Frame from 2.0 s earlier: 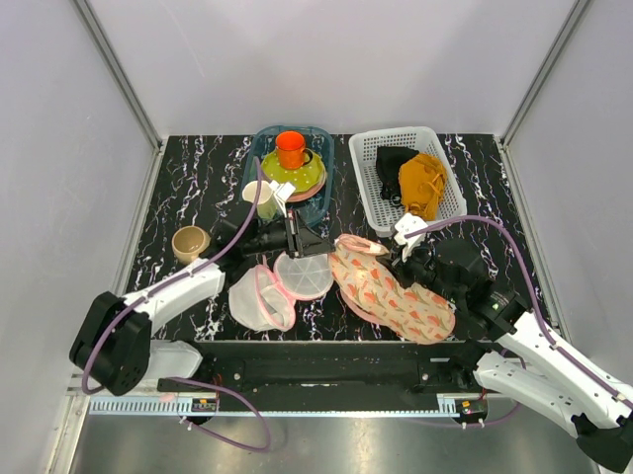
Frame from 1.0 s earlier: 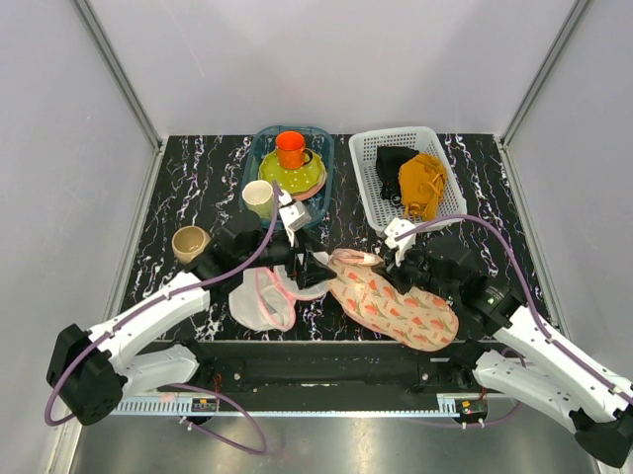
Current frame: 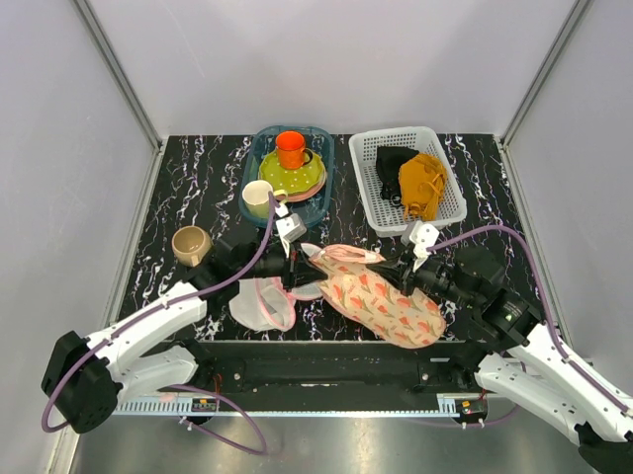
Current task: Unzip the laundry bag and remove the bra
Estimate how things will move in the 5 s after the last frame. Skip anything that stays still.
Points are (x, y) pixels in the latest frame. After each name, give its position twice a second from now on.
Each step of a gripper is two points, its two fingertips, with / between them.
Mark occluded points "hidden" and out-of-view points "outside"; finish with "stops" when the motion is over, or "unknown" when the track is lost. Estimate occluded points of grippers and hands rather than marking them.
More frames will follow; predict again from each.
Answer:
peach floral laundry bag: (379, 295) (349, 252) (339, 247) (335, 251) (336, 265) (336, 267) (340, 282) (347, 283) (350, 283) stops
robot's left gripper: (328, 274)/(328, 274) (312, 243)/(312, 243) (306, 244)/(306, 244) (301, 250)/(301, 250) (298, 252)/(298, 252) (298, 252)/(298, 252) (293, 245)/(303, 255) (295, 212)/(315, 227) (318, 231)/(332, 237) (319, 240)/(330, 245) (329, 243)/(339, 243)
robot's right gripper: (369, 261)/(369, 261) (362, 267)/(381, 237) (345, 247)/(361, 211) (332, 250)/(342, 211) (333, 244)/(343, 200) (325, 256)/(328, 224) (332, 239)/(332, 239) (343, 241)/(343, 241) stops

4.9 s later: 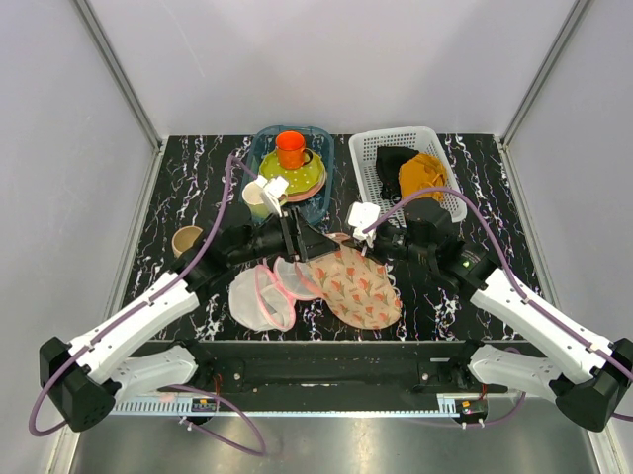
peach floral laundry bag: (353, 283) (354, 285) (354, 286) (361, 285) (370, 271) (382, 271) (376, 273) (369, 278) (363, 279) (361, 269) (358, 241)
robot's left gripper: (329, 244)/(339, 245) (333, 242)/(340, 241) (336, 242)/(336, 242) (327, 243)/(327, 243) (327, 241)/(327, 241) (343, 248)/(343, 248) (349, 246)/(349, 246) (347, 243)/(347, 243) (345, 241)/(345, 241) (344, 242)/(344, 242) (315, 225)/(315, 225)
robot's right gripper: (345, 239)/(345, 239) (347, 239)/(347, 239) (347, 240)/(347, 240) (360, 244)/(360, 244) (391, 236)/(391, 236) (380, 223)/(408, 205) (362, 240)/(384, 211) (341, 217)/(370, 209) (339, 216)/(363, 217) (367, 215)/(367, 215) (421, 242)/(421, 242)

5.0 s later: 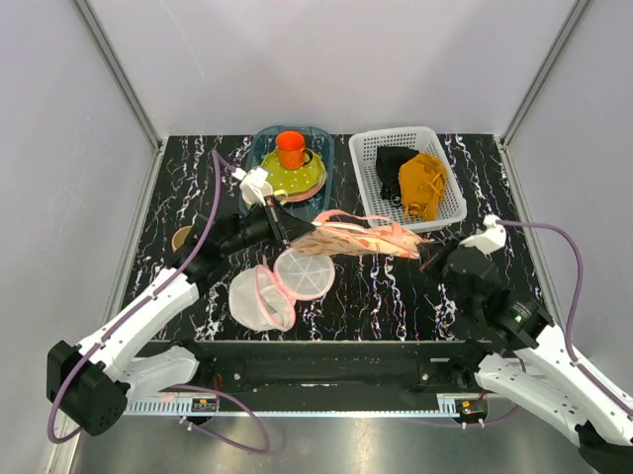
peach floral laundry bag: (358, 239) (361, 269) (357, 270) (354, 272) (355, 272) (367, 265) (364, 271) (368, 277) (365, 282) (368, 284) (371, 288)
dusty pink bra: hidden hidden hidden hidden hidden (368, 250) (360, 256) (365, 268) (363, 272) stops
white mesh bag with pink trim: (278, 291) (268, 293) stops
robot's left gripper: (314, 225)/(314, 225) (311, 249)/(311, 249) (317, 244)/(317, 244) (317, 246)/(317, 246) (318, 247)/(318, 247) (314, 247)/(314, 247) (302, 282)/(302, 282) (294, 282)/(294, 282) (296, 264)/(296, 264) (310, 262)/(315, 261) (332, 287)/(336, 287)
robot's right gripper: (422, 245)/(422, 245) (418, 258)/(444, 272) (352, 242)/(380, 229) (333, 263)/(353, 236) (338, 246)/(338, 246) (373, 254)/(373, 254) (384, 262)/(384, 262) (370, 270)/(370, 270) (342, 309)/(346, 304) (341, 313)/(348, 305) (351, 289)/(369, 277)

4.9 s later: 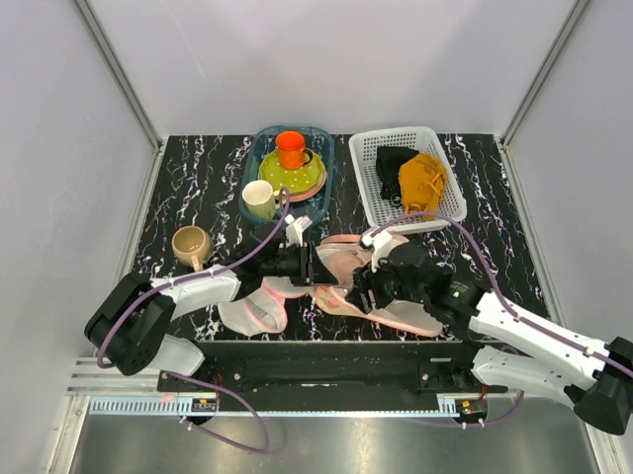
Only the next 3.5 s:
peach floral laundry bag: (372, 285) (368, 298) stops
dusty pink bra: (365, 273) (365, 276) (374, 248) (384, 191) (406, 153) (409, 183) stops
robot's left gripper: (334, 282)/(338, 282) (326, 309)/(330, 310) (322, 306)/(326, 306) (320, 291)/(324, 291) (310, 287)/(314, 287) (296, 285)/(313, 284) (294, 286)/(313, 285) (285, 267)/(305, 267)
robot's right gripper: (347, 298)/(362, 285) (370, 252)/(400, 251) (378, 253)/(378, 253) (403, 175)/(403, 175) (424, 140)/(424, 140) (408, 160)/(440, 172) (426, 223)/(460, 234) (438, 250)/(473, 264)

